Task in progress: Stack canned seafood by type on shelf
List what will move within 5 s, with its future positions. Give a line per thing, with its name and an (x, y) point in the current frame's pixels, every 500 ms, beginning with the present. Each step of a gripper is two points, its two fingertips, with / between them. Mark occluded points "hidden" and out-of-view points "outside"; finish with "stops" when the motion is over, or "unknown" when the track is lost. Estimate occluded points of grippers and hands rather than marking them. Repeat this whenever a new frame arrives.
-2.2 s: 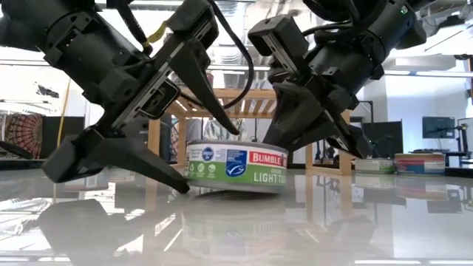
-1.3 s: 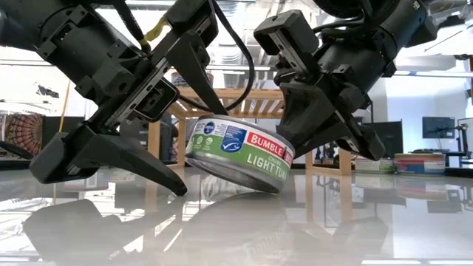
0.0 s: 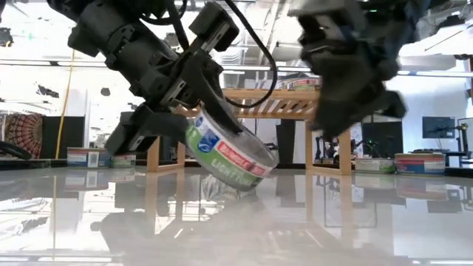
green Bumble Bee tuna can: (231, 151) (250, 103) (254, 71) (270, 42) (286, 12) (286, 16) (290, 30) (306, 55) (308, 66) stops
robot's left gripper: (220, 151)/(238, 131) (241, 107)/(253, 87) (247, 78)/(257, 57) (272, 40)/(279, 18) (284, 15)/outside (274, 21)/(279, 6) (288, 37)/(294, 25) (304, 66)/(310, 55) (301, 75)/(308, 65) (301, 76)/(309, 66) (300, 79)/(309, 66)
robot's right gripper: (316, 131)/(325, 140) (396, 143)/(400, 144) (447, 158)/(450, 161) (432, 153)/(437, 162) (422, 152)/(427, 160) (419, 152)/(424, 160) (399, 151)/(404, 159) stops

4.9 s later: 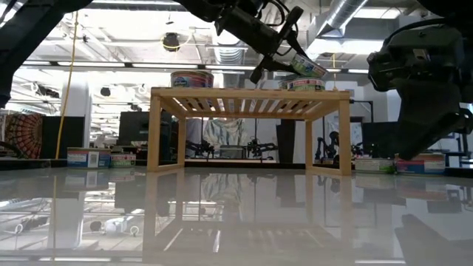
green Bumble Bee tuna can: (306, 86) (312, 86) (311, 85) (311, 85) (313, 85) stops
robot's left gripper: (301, 77)/(309, 66) (297, 84)/(310, 67) (297, 83)/(311, 66) (296, 84)/(313, 64) (298, 83)/(315, 62) (300, 80)/(316, 61) (295, 79)/(312, 61) (266, 51)/(280, 34) (213, 33)/(221, 14) (161, 25)/(164, 2) (155, 31)/(159, 11)
robot's right gripper: (396, 151)/(402, 159) (396, 151)/(402, 159) (396, 151)/(402, 159) (396, 151)/(402, 159) (396, 151)/(402, 159) (396, 151)/(402, 159) (397, 151)/(402, 159) (387, 137)/(393, 145) (374, 70)/(380, 81) (351, 44)/(351, 45) (330, 74)/(330, 74)

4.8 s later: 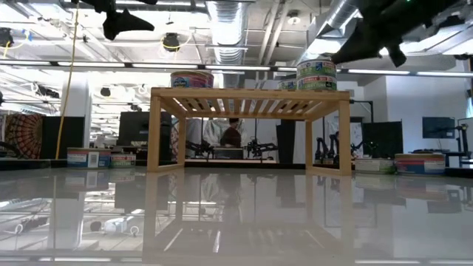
green Bumble Bee tuna can: (316, 69) (316, 69) (310, 72) stops
green Bumble Bee tuna can: (317, 84) (316, 84) (310, 86) stops
blue and pink salmon can: (89, 158) (89, 158) (89, 158) (89, 158) (89, 158) (89, 158) (89, 158) (89, 158) (89, 158) (87, 158) (78, 159)
robot's left gripper: (155, 29)/(158, 6) (155, 32)/(159, 12) (154, 33)/(160, 14) (154, 33)/(160, 14) (155, 47)/(163, 29) (134, 85)/(151, 78) (100, 118)/(120, 117) (91, 133)/(111, 135) (83, 142)/(99, 144) (90, 154)/(92, 155) (67, 157)/(67, 157)
robot's right gripper: (333, 61)/(333, 61) (331, 82)/(331, 82) (324, 90)/(325, 90) (321, 91)/(321, 91) (331, 61)/(332, 61) (366, 98)/(367, 99) (383, 105)/(384, 106) (380, 103)/(381, 104) stops

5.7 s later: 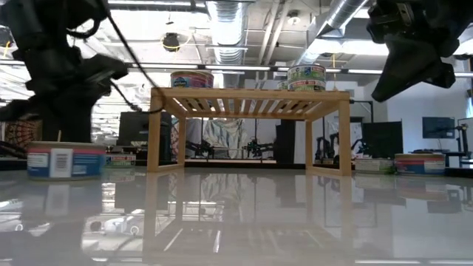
blue and pink salmon can: (67, 161) (162, 164) (211, 166) (211, 166) (211, 166) (211, 166) (211, 166) (211, 166) (207, 166) (201, 166) (201, 166)
robot's left gripper: (81, 154)/(81, 154) (181, 156)/(181, 156) (236, 81)/(237, 81) (144, 89)/(144, 89) (132, 125)/(132, 125) (144, 139)/(144, 139) (154, 128)/(154, 128) (165, 141)/(165, 141) (173, 156)/(173, 156) (173, 134)/(173, 134) (129, 106)/(129, 106)
robot's right gripper: (376, 99)/(377, 100) (376, 99)/(377, 100) (379, 99)/(380, 101) (361, 83)/(362, 85) (297, 120)/(299, 121) (254, 122)/(255, 123) (258, 140)/(259, 141) (244, 143)/(245, 144) (250, 144)/(251, 145) (252, 130)/(254, 131) (344, 110)/(345, 111)

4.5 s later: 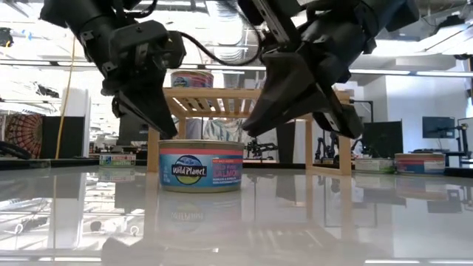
robot's left gripper: (173, 134)/(173, 134) (129, 106)/(129, 106) (129, 104)/(129, 104) (136, 117)/(139, 111) (148, 118)/(151, 110) (148, 118)/(151, 110) (149, 117)/(151, 110) (148, 118)/(150, 110) (140, 123)/(144, 114) (132, 123)/(138, 108) (134, 125)/(146, 104)
robot's right gripper: (252, 130)/(254, 131) (344, 110)/(345, 111) (333, 142)/(339, 146) (257, 119)/(272, 134) (249, 129)/(266, 145) (238, 128)/(254, 146) (229, 145)/(241, 157) (231, 146)/(241, 156) (236, 150)/(245, 160) (237, 151)/(246, 160) (240, 154)/(248, 161)

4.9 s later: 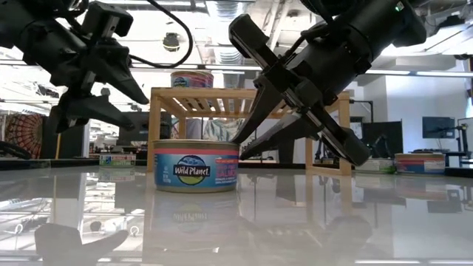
blue and pink salmon can: (197, 166) (205, 147) (203, 143) stops
robot's left gripper: (134, 125)/(146, 104) (142, 140)/(155, 115) (156, 122)/(169, 91) (146, 134)/(160, 104) (143, 144)/(159, 114) (132, 161)/(163, 105) (134, 154)/(173, 94) (139, 148)/(180, 89) (146, 151)/(186, 95) (131, 149)/(179, 91) (119, 129)/(170, 68)
robot's right gripper: (239, 153)/(249, 162) (245, 159)/(248, 161) (245, 159)/(247, 161) (243, 158)/(245, 159) (243, 157)/(245, 159) (243, 157)/(245, 159) (242, 157)/(244, 158) (241, 155)/(243, 157) stops

